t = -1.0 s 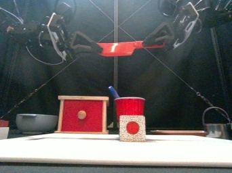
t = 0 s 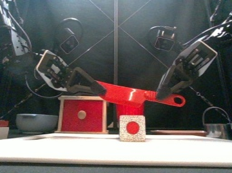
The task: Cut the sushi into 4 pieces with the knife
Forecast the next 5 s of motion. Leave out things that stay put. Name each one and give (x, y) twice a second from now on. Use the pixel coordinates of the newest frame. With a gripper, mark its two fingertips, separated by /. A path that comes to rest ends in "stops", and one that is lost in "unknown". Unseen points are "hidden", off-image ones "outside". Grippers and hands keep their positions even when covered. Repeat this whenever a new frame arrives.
red plastic knife: (136, 95) (136, 101) (134, 106) (136, 113) (138, 120) (139, 125) (139, 112) (138, 96) (139, 103) (140, 113) (139, 124)
toy sushi roll: (132, 128) (132, 128) (132, 128) (133, 128) (134, 129) (135, 129) (135, 129) (135, 129) (135, 129) (136, 129) (137, 129)
left gripper: (106, 92)/(104, 91) (104, 104)/(103, 103) (102, 109)/(101, 107) (103, 117)/(102, 115) (104, 124)/(103, 123) (107, 130)/(105, 129) (108, 118)/(107, 117) (107, 102)/(105, 101) (107, 108)/(105, 107) (105, 119)/(103, 118) (103, 132)/(101, 132)
right gripper: (158, 99)/(157, 96) (157, 99)/(156, 97) (157, 106)/(155, 104) (159, 113)/(157, 111) (160, 120)/(159, 118) (162, 126)/(160, 124) (159, 110)/(158, 108) (163, 94)/(161, 93) (165, 102)/(163, 101) (166, 113)/(164, 112) (164, 124)/(162, 122)

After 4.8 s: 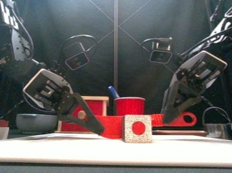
red plastic knife: (140, 124) (139, 124) (138, 124) (137, 118) (137, 105) (138, 95) (141, 100) (142, 117) (144, 124) (144, 126) (142, 126)
left gripper: (103, 132)/(101, 131) (103, 132)/(102, 132) (104, 132)/(102, 132) (104, 127)/(102, 126) (103, 113)/(102, 113) (103, 101)/(101, 101) (105, 106)/(103, 106) (104, 125)/(102, 126) (105, 133)/(103, 133) stops
right gripper: (165, 124)/(163, 122) (163, 124)/(161, 122) (160, 124)/(158, 123) (160, 119)/(158, 117) (162, 106)/(160, 104) (167, 96)/(164, 94) (171, 103)/(168, 102) (173, 119)/(170, 117) (175, 127)/(172, 126) (173, 131)/(171, 129) (168, 130)/(166, 128)

